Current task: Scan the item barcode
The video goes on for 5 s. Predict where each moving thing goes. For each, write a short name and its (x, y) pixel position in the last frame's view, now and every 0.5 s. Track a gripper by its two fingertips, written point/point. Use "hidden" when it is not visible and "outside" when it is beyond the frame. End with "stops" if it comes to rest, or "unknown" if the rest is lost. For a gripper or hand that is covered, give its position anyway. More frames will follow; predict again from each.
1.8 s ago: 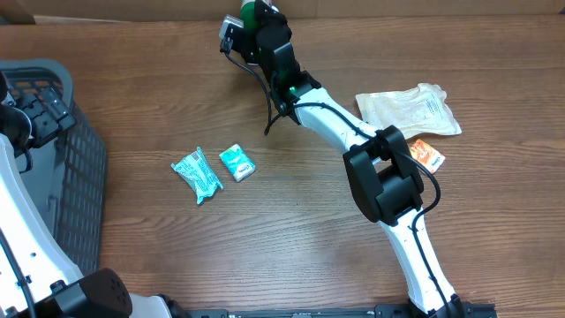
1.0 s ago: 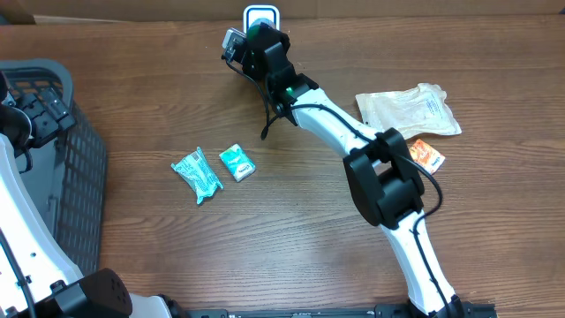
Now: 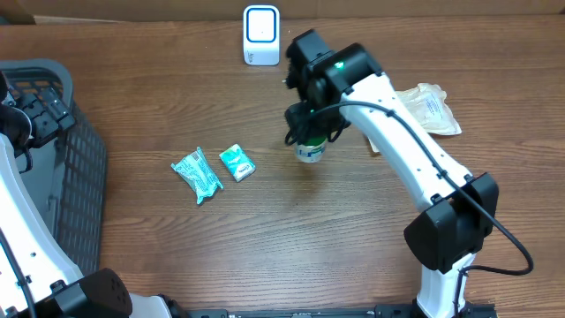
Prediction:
jar with green lid: (311, 147) (356, 165) (393, 156) (415, 147) stops
small orange packet: hidden (426, 157) (427, 158) (436, 156) stops
robot's right gripper: (298, 137)/(323, 128) (343, 159)/(368, 155) (387, 141)/(413, 144) (404, 133)/(438, 141) (403, 122)/(445, 134) (343, 87)/(380, 97) (251, 141)/(254, 141) (225, 172)/(226, 172) (239, 180)/(241, 180) (275, 154)/(285, 155) (241, 143)/(244, 142)

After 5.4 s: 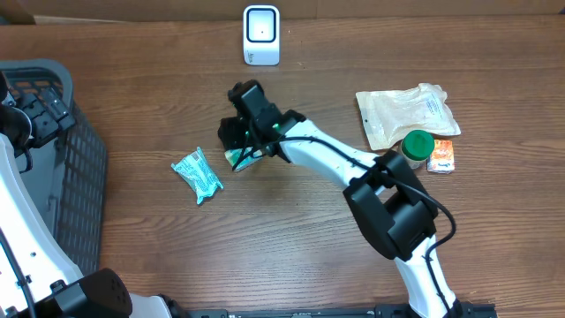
small teal tissue pack: (243, 155) (246, 162) (255, 163) (264, 164) (269, 166) (267, 168) (259, 156) (263, 136) (287, 103) (299, 86) (264, 134)
robot's right gripper: (219, 136)/(237, 132) (218, 160)/(236, 155) (239, 162)/(257, 158) (266, 162)/(284, 163) (267, 178)/(280, 180) (268, 182)/(275, 184) (269, 184)/(269, 184) (263, 148)/(263, 148) (292, 123)/(292, 123) (305, 110)/(305, 110) (270, 152)/(270, 152)

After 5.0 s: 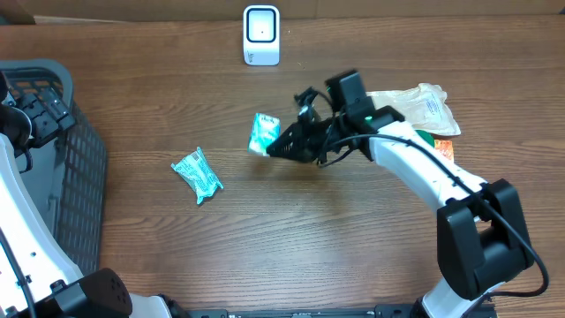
small teal tissue pack: (264, 134) (284, 79) hidden (269, 19) (273, 27) (273, 27) hidden hidden hidden (293, 135) (355, 159)
robot's right gripper: (270, 152)/(270, 152) (291, 95)/(291, 95) (281, 19)/(282, 19) (280, 33)/(280, 33) (287, 37)/(287, 37) (286, 36)/(286, 36) (276, 35)/(276, 35) (278, 43)/(278, 43) (286, 60)/(286, 60) (307, 151)/(307, 151) (352, 166)/(380, 165)

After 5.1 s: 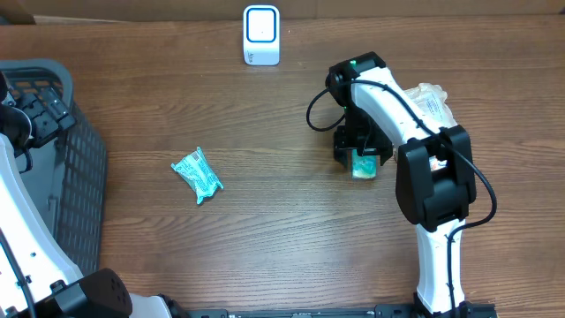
teal wipes packet: (197, 175) (197, 175) (197, 175) (198, 175) (199, 175) (204, 176) (226, 170) (248, 163) (255, 162) stops
robot's right gripper: (347, 167)/(379, 164) (266, 157)/(294, 153) (210, 179)/(234, 171) (212, 175)/(232, 170) (210, 180)/(226, 177) (216, 187)/(217, 187) (259, 172)/(260, 171) (263, 166)/(295, 147) (258, 160)/(259, 160) (237, 178)/(239, 178) (263, 171)/(265, 171)

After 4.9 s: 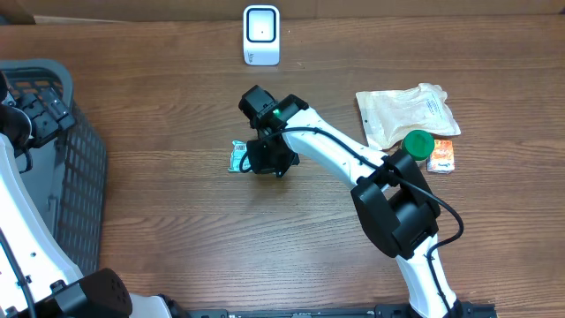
teal wipes packet: (256, 157) (256, 157) (254, 158) (250, 159) (240, 162) (251, 158) (273, 130) (283, 121) (281, 110) (279, 99) hidden
robot's right gripper: (262, 172)/(265, 171) (270, 159)/(288, 158) (263, 161)/(281, 164) (255, 159)/(269, 163) (248, 169)/(249, 169) (263, 166)/(263, 167) (291, 127)/(291, 127) (305, 130)/(305, 129) (307, 132)/(308, 132) (301, 122)/(302, 122) (288, 14)/(288, 14)

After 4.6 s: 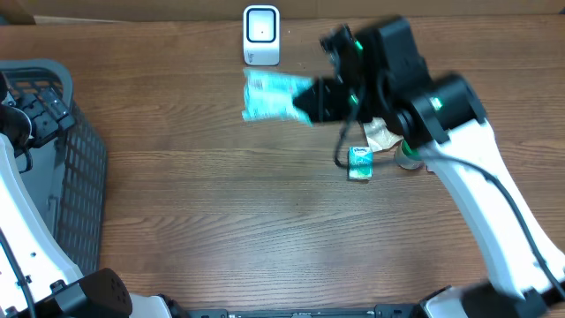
small teal tissue pack: (360, 163) (360, 163) hidden (360, 163) (360, 163) hidden hidden (363, 163) (368, 163) stops
teal wipes packet: (279, 97) hidden (267, 4) (267, 16) (266, 19) (259, 56) (251, 102) (287, 147) (344, 158) (354, 158) (352, 157)
robot's right gripper: (298, 103)/(298, 103) (287, 2)/(288, 2) (280, 1)/(280, 1) (275, 18)/(275, 18) (273, 19)/(273, 19) (278, 29)/(278, 29) (263, 86)/(263, 86) (297, 160)/(297, 159) (359, 155)/(360, 155) (368, 151)/(390, 150) (337, 123)/(370, 125)

